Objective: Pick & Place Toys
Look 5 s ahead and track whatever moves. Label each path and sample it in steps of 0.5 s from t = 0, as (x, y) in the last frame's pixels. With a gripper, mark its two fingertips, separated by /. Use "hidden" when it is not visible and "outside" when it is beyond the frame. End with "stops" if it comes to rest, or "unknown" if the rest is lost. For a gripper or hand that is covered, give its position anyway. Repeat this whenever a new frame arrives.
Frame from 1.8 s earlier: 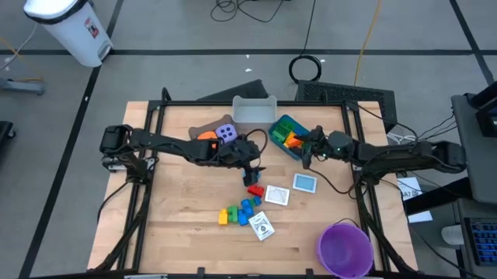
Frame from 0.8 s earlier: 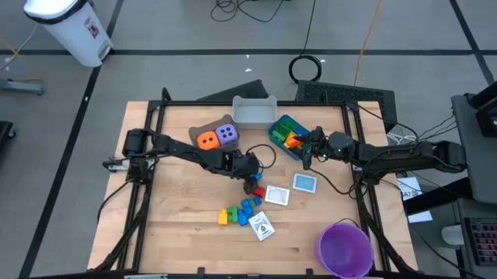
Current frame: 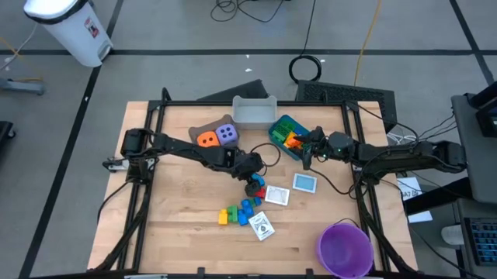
light blue block: (257, 180) (258, 181) hidden hidden hidden (278, 167) (280, 166) (280, 165) (281, 165) (286, 155) (295, 136)
robot's left gripper: (254, 171)/(259, 184) (255, 174)/(259, 187) (252, 167)/(256, 180) (253, 168)/(255, 174) (258, 163)/(258, 164) (277, 163)/(277, 163) (284, 161)/(284, 162) (284, 160)/(284, 161) (284, 160)/(284, 162) (271, 141)/(274, 152) (251, 140)/(255, 152)
robot's right gripper: (288, 147)/(293, 137) (288, 147)/(293, 137) (288, 147)/(293, 137) (288, 147)/(293, 137) (288, 147)/(293, 137) (287, 156)/(290, 145) (284, 172)/(284, 158) (276, 174)/(275, 161) (275, 170)/(274, 164) (276, 164)/(276, 158) (288, 134)/(291, 129)

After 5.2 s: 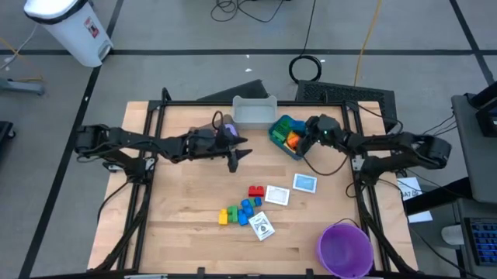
yellow block: (223, 217) (223, 217) (223, 217) (223, 217) (223, 217) (223, 217) (223, 217) (226, 212) (229, 207) (233, 199) (240, 182)
robot's left gripper: (248, 140)/(252, 151) (248, 140)/(252, 151) (248, 140)/(252, 151) (251, 153)/(253, 163) (226, 201)/(226, 214) (227, 220)/(227, 233) (220, 210)/(223, 223) (221, 207)/(222, 219) (224, 203)/(225, 209) (226, 197)/(226, 197) (235, 177)/(235, 177)
robot's right gripper: (293, 129)/(297, 125) (292, 133)/(299, 125) (287, 137)/(294, 125) (286, 165)/(287, 150) stops

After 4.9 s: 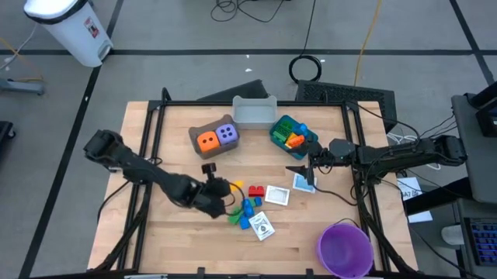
yellow block: (235, 186) (255, 170) (259, 166) (259, 166) (259, 167) (261, 167) (280, 140) (283, 131) (281, 134) (280, 137) (280, 138)
robot's left gripper: (230, 183)/(230, 183) (250, 167)/(250, 167) (253, 162)/(253, 162) (254, 162)/(254, 162) (254, 162)/(254, 163) (251, 155)/(253, 164) (226, 142)/(229, 158) (215, 137)/(219, 151) (215, 137)/(219, 151) (215, 138)/(220, 150) (230, 152)/(232, 164)
robot's right gripper: (286, 166)/(287, 151) (280, 175)/(279, 157) (263, 178)/(263, 160) (254, 176)/(254, 158) (254, 171)/(254, 164) (255, 171)/(255, 163) (275, 143)/(278, 137) (278, 132)/(282, 127) (275, 134)/(281, 127) (273, 143)/(278, 131) (279, 166)/(280, 153)

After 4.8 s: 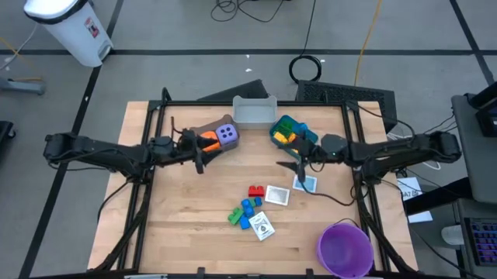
red block: (256, 191) (256, 191) (256, 191) (256, 191) (257, 190) (258, 190) (257, 186) (258, 170) (261, 164) (264, 167) (265, 170)
robot's left gripper: (220, 141)/(223, 151) (247, 172)/(248, 184) (252, 179)/(253, 193) (250, 181)/(251, 196) (256, 181)/(255, 193) (256, 183)/(256, 188) (256, 181)/(256, 182) (255, 167)/(255, 167) (260, 155)/(260, 156) (262, 163)/(262, 164) (263, 165)/(263, 166)
robot's right gripper: (277, 160)/(278, 146) (281, 168)/(281, 155) (281, 168)/(281, 155) (281, 168)/(281, 155) (281, 168)/(281, 155) (281, 168)/(281, 155) (281, 168)/(281, 155) (281, 168)/(281, 155) (277, 168)/(278, 155) (267, 174)/(269, 158) (260, 176)/(262, 160)

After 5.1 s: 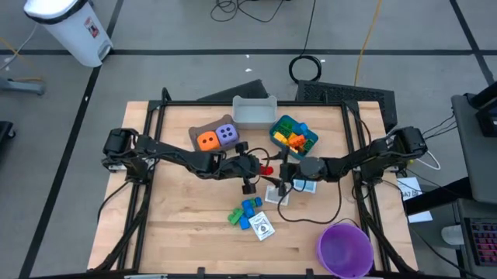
red block: (266, 170) (266, 171) (271, 165) (285, 140) (288, 128) stops
robot's left gripper: (263, 165)/(263, 167) (263, 165)/(263, 168) (255, 151)/(258, 164) (236, 144)/(240, 159) (230, 142)/(235, 154) stops
robot's right gripper: (260, 176)/(261, 160) (260, 175)/(260, 168) (262, 172)/(263, 165) (282, 139)/(285, 134) (281, 128)/(285, 123) (280, 129)/(286, 121) (284, 141)/(290, 128) (286, 150)/(290, 138) stops

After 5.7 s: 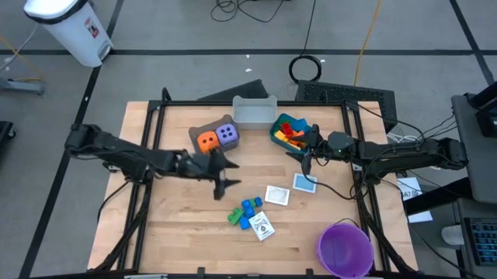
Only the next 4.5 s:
long blue block: (248, 208) (248, 208) (249, 208) (250, 204) (251, 187) (254, 169) (257, 157) (256, 155) stops
robot's left gripper: (240, 167)/(242, 181) (251, 198)/(247, 213) (250, 199)/(246, 210) (249, 200)/(248, 205) (249, 187)/(248, 193) (251, 164)/(252, 170) (251, 150)/(254, 156) stops
robot's right gripper: (286, 151)/(290, 138) (286, 151)/(290, 139) (286, 151)/(290, 139) (286, 151)/(290, 139) (286, 152)/(290, 139) (285, 152)/(289, 139) (279, 156)/(282, 143) (274, 162)/(276, 146) (263, 163)/(265, 147) (256, 159)/(260, 142)

